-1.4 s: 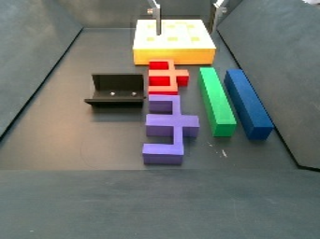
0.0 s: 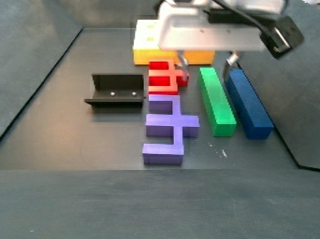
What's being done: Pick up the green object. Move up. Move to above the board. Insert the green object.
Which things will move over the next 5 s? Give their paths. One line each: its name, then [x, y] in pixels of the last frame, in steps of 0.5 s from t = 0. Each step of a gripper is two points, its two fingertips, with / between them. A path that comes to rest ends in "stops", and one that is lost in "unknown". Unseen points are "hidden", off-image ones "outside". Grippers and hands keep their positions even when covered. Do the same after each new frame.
green rectangular bar: [216, 101] [216, 101] [216, 101] [216, 101] [214, 100] [213, 99] [213, 97] [214, 95] [219, 75] [236, 20] hidden
gripper: [183, 76]/[221, 76] [188, 87]/[224, 88] [191, 93]/[226, 92] [192, 96]/[227, 94] [192, 96]/[227, 95] [200, 92]/[215, 92] [200, 89]/[216, 89] [202, 89]/[218, 89] [204, 70]/[221, 70] [217, 10]/[239, 10] outside

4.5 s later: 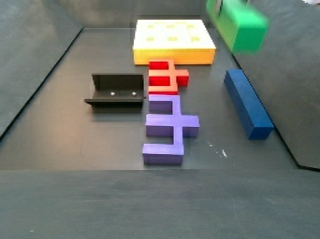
green rectangular bar: [236, 20] hidden hidden hidden hidden hidden [192, 3] [189, 10] [186, 18] [185, 24] [186, 28]
gripper: [217, 10]/[239, 10] outside outside outside outside outside outside [182, 4]/[194, 5] [177, 15]/[189, 15] [177, 21]/[188, 21] [178, 24]/[189, 24]

